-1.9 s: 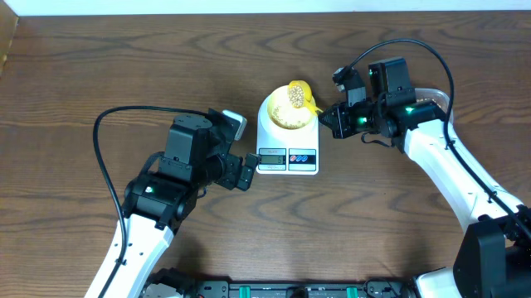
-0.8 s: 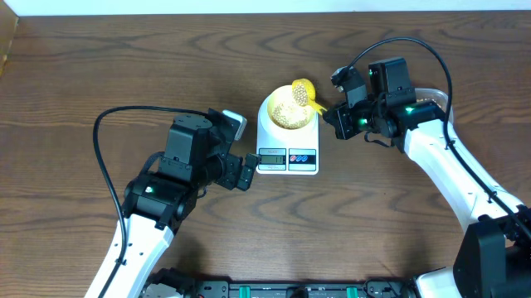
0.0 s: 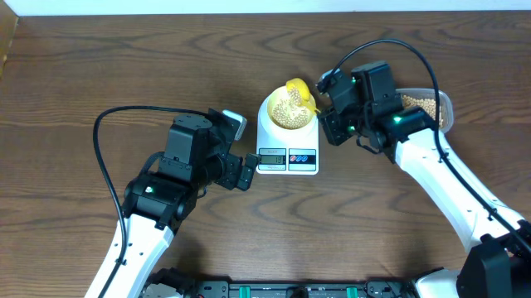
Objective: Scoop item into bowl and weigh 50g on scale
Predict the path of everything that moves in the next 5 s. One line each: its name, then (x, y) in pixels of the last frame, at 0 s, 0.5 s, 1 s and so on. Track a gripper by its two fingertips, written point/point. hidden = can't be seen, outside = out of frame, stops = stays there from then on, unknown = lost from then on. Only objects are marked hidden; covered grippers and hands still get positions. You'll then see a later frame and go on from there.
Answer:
yellow measuring scoop: (300, 94) (299, 94) (299, 87) (304, 83) (383, 81) (428, 97) (427, 107) (426, 108) (421, 111) (414, 114) (411, 114)
robot's right gripper: (320, 117)/(320, 117) (317, 118)/(317, 118) (318, 115)/(318, 115) (324, 111)/(324, 111) (389, 107)/(389, 107) (437, 125)/(437, 125) (429, 129)/(429, 129) (431, 128)/(431, 128) (426, 133)/(426, 133) (417, 135)/(417, 135) (414, 137)/(414, 137)

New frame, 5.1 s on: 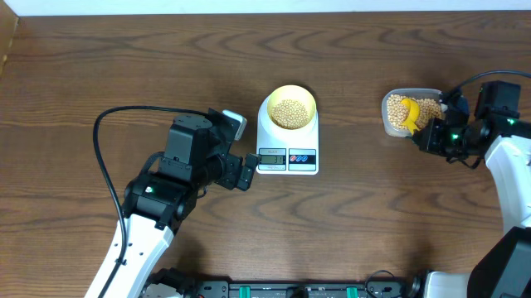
yellow measuring scoop: (410, 114) (407, 114) (406, 112) (412, 110) (426, 107) (422, 101) (413, 94) (385, 94) (375, 85) (349, 74) (327, 79)
robot's right gripper: (416, 137)/(416, 137) (413, 138)/(413, 138) (412, 134)/(412, 134) (423, 134)/(423, 134) (436, 132)/(436, 132) (443, 126)/(443, 126) (439, 122)/(439, 122) (404, 124)/(404, 124) (397, 115)/(397, 115) (373, 105)/(373, 105) (350, 106)/(350, 106)

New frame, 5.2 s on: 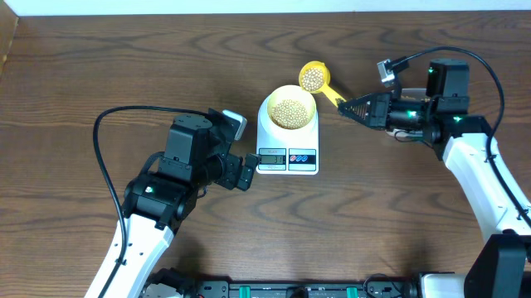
yellow measuring scoop: (318, 81) (313, 81) (309, 83) (305, 89) (302, 92) (302, 95) stops
robot's right gripper: (340, 107)/(340, 107) (332, 106)/(332, 106) (328, 108)/(328, 108) (321, 114)/(321, 114) (323, 116)/(323, 116) stops

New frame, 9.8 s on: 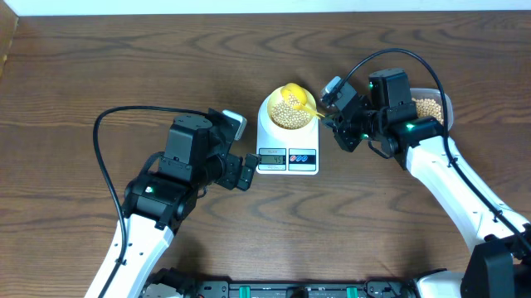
yellow measuring scoop: (297, 99) (298, 98) (298, 97) (299, 96) (300, 96) (300, 96) (300, 96) (299, 97) (294, 98) (317, 90) (359, 76)
robot's right gripper: (324, 120)/(324, 120) (324, 119)/(324, 119) (324, 119)/(324, 119) (324, 119)/(324, 119) (324, 119)/(324, 119) (324, 119)/(324, 119) (324, 119)/(324, 119) (324, 119)/(324, 119) (320, 117)/(320, 117) (315, 111)/(315, 111) (349, 86)/(349, 86)

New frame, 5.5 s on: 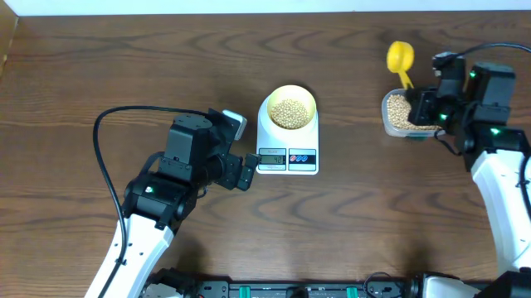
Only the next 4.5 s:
yellow measuring scoop: (402, 61) (412, 88) (418, 108) (415, 108) (422, 108) (422, 103) (391, 90) (353, 74) (329, 76) (312, 82)
robot's right gripper: (409, 93)/(409, 93) (439, 122)/(439, 122) (418, 132)/(418, 132) (413, 131)/(413, 131) (430, 127)/(430, 127) (426, 125)/(426, 125) (403, 108)/(403, 108) (362, 99)/(362, 99) (342, 105)/(342, 105) (333, 109)/(333, 109)

